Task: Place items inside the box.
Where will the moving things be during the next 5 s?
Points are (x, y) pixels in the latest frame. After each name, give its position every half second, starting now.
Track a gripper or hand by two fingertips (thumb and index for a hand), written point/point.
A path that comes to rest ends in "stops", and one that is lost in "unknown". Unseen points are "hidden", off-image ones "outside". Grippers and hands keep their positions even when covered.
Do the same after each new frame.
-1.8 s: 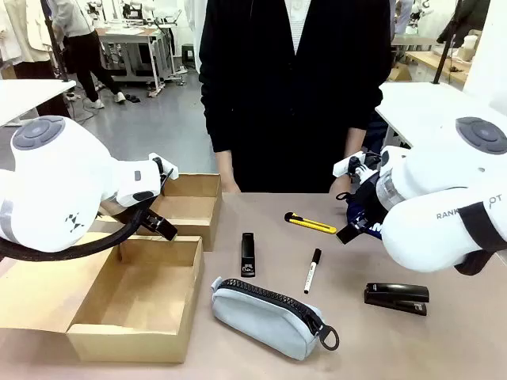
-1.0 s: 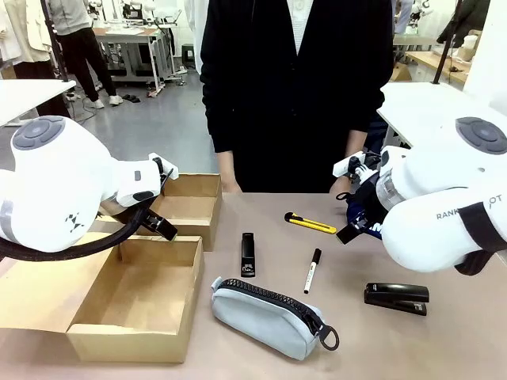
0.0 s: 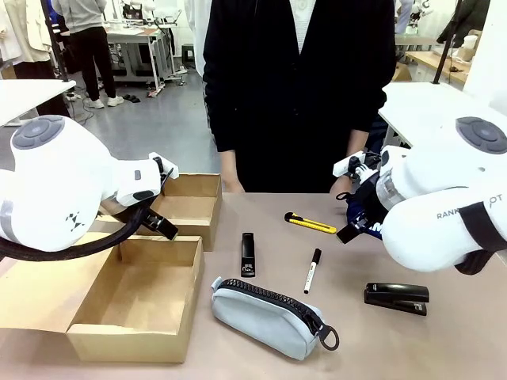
light blue pencil case: (268, 318) (268, 318) (268, 318) (268, 318) (268, 318) (273, 281) (278, 243) (283, 206) (219, 200) (167, 197) (171, 204)
hand on the left: (244, 197)/(237, 206) (244, 197)/(236, 206) (243, 197)/(236, 206) (243, 197)/(236, 206) (252, 188)/(246, 199) (257, 190)/(263, 194) (262, 191)/(280, 190) (268, 192)/(298, 186) (215, 186)/(214, 188) (172, 185)/(146, 194) (172, 208)/(148, 213)
robot's left gripper: (179, 230)/(153, 213) (156, 187)/(132, 179) outside outside outside stops
robot's right gripper: (365, 221)/(338, 239) (406, 192)/(385, 198) outside outside outside outside outside outside outside outside/(504, 206) (450, 180)/(440, 192)

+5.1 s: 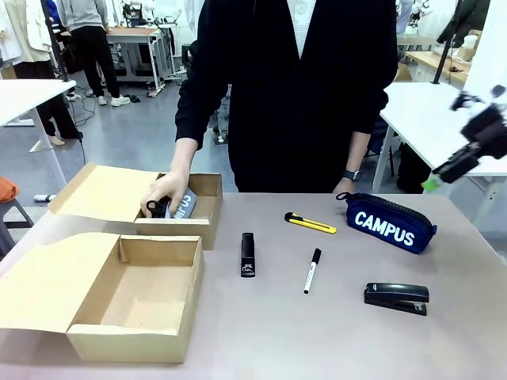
navy CAMPUS pencil case: (390, 223) (390, 223) (389, 227) (388, 229) (389, 229) (390, 228) (392, 227) (446, 207) (479, 199) (458, 217) (457, 227)
yellow utility knife: (311, 223) (311, 223) (311, 223) (311, 223) (311, 223) (311, 223) (311, 223) (311, 223) (310, 223) (309, 223) (297, 209)
hand on the left: (172, 213)/(148, 217) (173, 213)/(159, 219) (188, 195)/(175, 198) (237, 176)/(231, 182) (221, 180)/(215, 189) (213, 188)/(206, 197) (213, 185)/(207, 195) (241, 182)/(237, 192) (271, 190)/(273, 198) (294, 211)/(306, 219) (300, 208)/(310, 217)
hand on the right: (333, 199)/(340, 208) (331, 198)/(338, 207) (328, 196)/(335, 206) (320, 195)/(327, 205) (315, 192)/(322, 202) (318, 197)/(325, 207) (319, 195)/(326, 204) (324, 195)/(331, 204) (330, 196)/(337, 205) (335, 196)/(342, 206) (337, 197)/(344, 207)
robot's right gripper: (432, 178)/(423, 189) (395, 191)/(387, 202) (389, 214)/(381, 226) (384, 222)/(378, 233) (381, 231)/(380, 233) (383, 230)/(382, 233) (385, 227)/(385, 228) (420, 200)/(419, 200) outside outside (444, 216)/(440, 215)

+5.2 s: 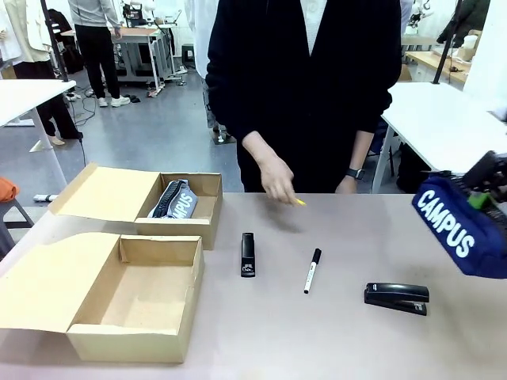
navy CAMPUS pencil case: (469, 227) (370, 226) (291, 235) (216, 246) (154, 258) (143, 275) (136, 288) (151, 286) (166, 285) (160, 288) (162, 287)
yellow utility knife: (286, 195) (212, 201) hidden hidden hidden hidden hidden hidden hidden hidden hidden
cardboard box with hinged lid: (115, 294) (115, 294) (115, 294) (115, 294) (115, 295) (114, 295) (115, 295) (120, 291) (124, 287) stops
hand on the left: (292, 193)/(295, 203) (216, 196)/(215, 205) (211, 187)/(208, 196) (224, 174)/(219, 183) (234, 164)/(227, 173) outside outside outside outside outside outside
hand on the right: (335, 198)/(342, 207) (334, 199)/(342, 208) (329, 198)/(336, 208) (322, 198)/(330, 207) (316, 197)/(324, 207) (314, 197)/(321, 207) (311, 197)/(319, 207) outside outside (358, 243)/(370, 253) (378, 287)/(390, 312)
robot's right gripper: (468, 214)/(464, 212) (407, 209)/(403, 206) (262, 219)/(259, 215) (277, 212)/(273, 208) (163, 234)/(157, 231) (154, 239)/(149, 238) (136, 272)/(130, 271) (147, 282)/(142, 282) (167, 276)/(162, 276) (176, 280)/(139, 279) (176, 280)/(141, 280)

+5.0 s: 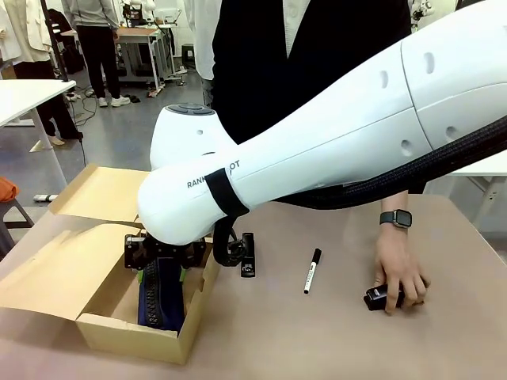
large black stapler: (394, 295) (379, 258) (325, 189) (279, 159) (216, 176) (194, 200) (195, 207) stops
hand on the left: outside outside outside (262, 155)/(253, 160) (220, 161)/(204, 167) (204, 188)/(185, 188) (209, 185)/(191, 190) (223, 189)/(211, 197) (225, 190)/(216, 199) (219, 189)/(211, 198) (217, 189)/(210, 198)
hand on the right: (378, 287)/(390, 312) (368, 262)/(392, 266) (322, 188)/(335, 198) (290, 152)/(284, 168) (322, 166)/(321, 179) (332, 193)/(340, 202) (332, 195)/(339, 205) (320, 195)/(328, 204) (315, 195)/(323, 204) stops
robot's right gripper: (176, 280)/(141, 280) (180, 276)/(135, 276) (175, 277)/(122, 282) (238, 293)/(178, 312) (302, 238)/(252, 220) (461, 229)/(444, 168) outside outside outside outside (415, 186)/(383, 142)

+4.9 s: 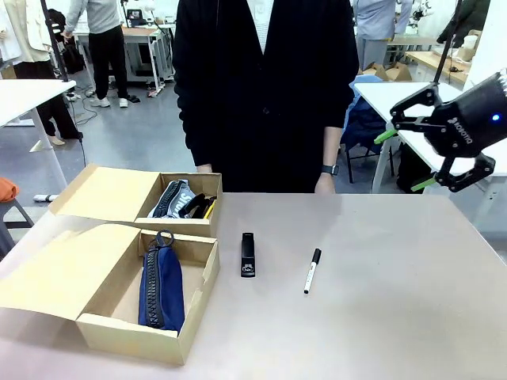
white marker with black cap: (312, 271) (312, 271) (312, 271) (315, 264) (294, 246) (256, 223) (219, 199) (205, 201) (207, 209) stops
hand on the left: (214, 188)/(208, 198) (226, 190)/(217, 199) (234, 192)/(226, 201) (237, 192)/(229, 201) (230, 192)/(224, 201) (218, 190)/(215, 200) (205, 189)/(205, 199) (208, 181)/(200, 193) (250, 170)/(245, 179) (229, 182)/(224, 191) (212, 190)/(205, 199)
hand on the right: (315, 196)/(323, 205) (309, 204)/(316, 216) (299, 228)/(305, 246) (302, 239)/(309, 259) (311, 232)/(318, 250) (320, 215)/(328, 229) (330, 198)/(338, 209) (334, 192)/(341, 202) (331, 194)/(338, 204) (321, 195)/(329, 204) (314, 194)/(322, 204)
robot's right gripper: (418, 186)/(386, 141) (397, 193)/(362, 153) (388, 179)/(361, 140) outside outside outside (368, 215)/(342, 173) (358, 218)/(330, 179) (279, 241)/(242, 224) (264, 256)/(229, 247) (255, 255)/(230, 250)

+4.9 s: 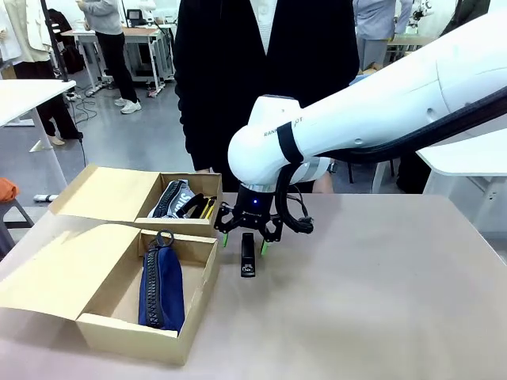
slim black stapler: (248, 255) (248, 255) (249, 255) (267, 243) (286, 230) (290, 225) (291, 222) (387, 249) (358, 237) (335, 232) (337, 236)
cardboard box with hinged lid: (151, 206) (151, 206) (151, 206) (151, 206) (151, 206) (151, 204) (151, 203) (173, 193) (178, 203) (179, 207) (179, 209)
hand on the left: (212, 190)/(205, 199) outside outside outside (217, 180)/(211, 191) (181, 164)/(177, 178) (135, 143)/(135, 162) (170, 101)/(154, 123) (207, 150)/(196, 149) (218, 168)/(209, 170) (221, 169)/(215, 178)
hand on the right: (314, 194)/(322, 203) (314, 195)/(322, 204) (318, 196)/(326, 206) (295, 177)/(303, 189) (272, 158)/(280, 173) (196, 169)/(198, 190) (108, 188)/(102, 215) (154, 149)/(128, 193) (196, 184)/(197, 195) (210, 193)/(205, 204) (216, 193)/(210, 202)
robot's right gripper: (251, 256)/(230, 251) (255, 259)/(236, 256) (253, 260)/(241, 258) (269, 239)/(255, 234) (308, 226)/(292, 216) (295, 224)/(279, 215) (303, 224)/(287, 216) (398, 259)/(385, 246) (369, 247)/(356, 236) (327, 240)/(311, 231) (352, 241)/(336, 232)

